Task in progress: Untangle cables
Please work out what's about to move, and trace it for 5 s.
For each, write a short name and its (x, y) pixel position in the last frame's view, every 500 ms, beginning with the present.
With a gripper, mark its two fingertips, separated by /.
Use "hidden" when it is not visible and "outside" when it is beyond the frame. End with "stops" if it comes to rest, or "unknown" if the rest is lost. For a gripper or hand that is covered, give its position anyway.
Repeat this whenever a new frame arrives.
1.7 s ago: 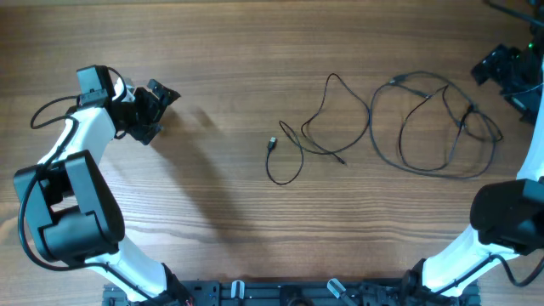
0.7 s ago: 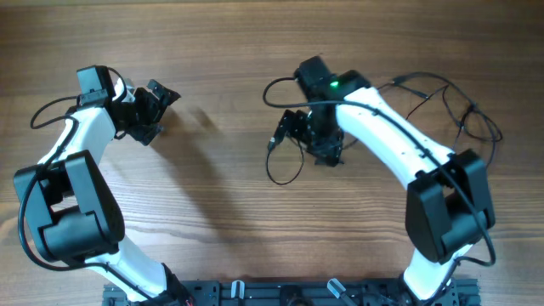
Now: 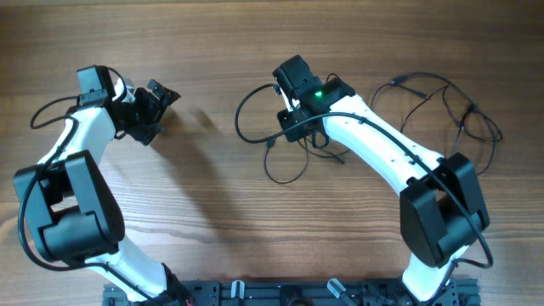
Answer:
thin black USB cable: (315, 134) (315, 134) (311, 125) (352, 64) (361, 63) (359, 76) stops
robot's left gripper: (163, 126)/(180, 97) (163, 126)/(180, 97) (163, 126)/(180, 97) (163, 126)/(180, 97) (163, 126)/(180, 97) (163, 126)/(180, 97) (196, 122)/(228, 109) (202, 130)/(239, 125) (202, 130)/(238, 125) (213, 103)/(254, 101) (167, 95)/(219, 95)
robot's right gripper: (294, 126)/(301, 123) (300, 135)/(315, 128) (294, 127)/(295, 127) (337, 8)/(337, 8) (362, 76)/(366, 78) (361, 66)/(397, 77) (360, 59)/(396, 70) stops

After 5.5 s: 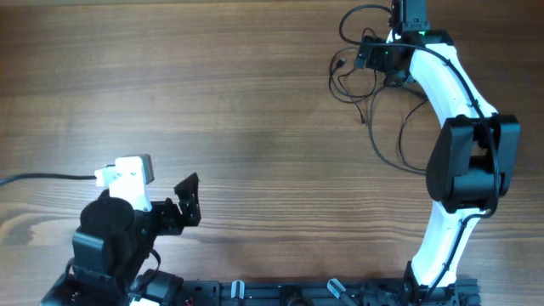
robot's left gripper: (145, 176)/(195, 174) (122, 154)/(171, 157) (146, 154)/(188, 155) (153, 163)/(194, 162) stops
robot's right gripper: (360, 59)/(396, 69) (360, 59)/(396, 69) (360, 59)/(396, 69) (360, 59)/(396, 69) (360, 59)/(396, 69) outside/(419, 9) (542, 97)/outside (427, 181)/(483, 187) (421, 202)/(466, 213) (425, 156)/(467, 162) (398, 152)/(456, 143)

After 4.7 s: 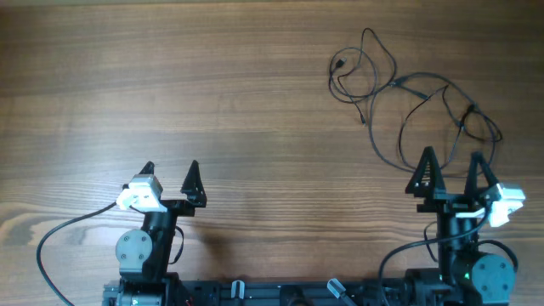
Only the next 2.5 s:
robot's right gripper: (428, 147)/(474, 150) (381, 162)/(430, 149) (393, 157)/(442, 153) (398, 155)/(446, 155) stops

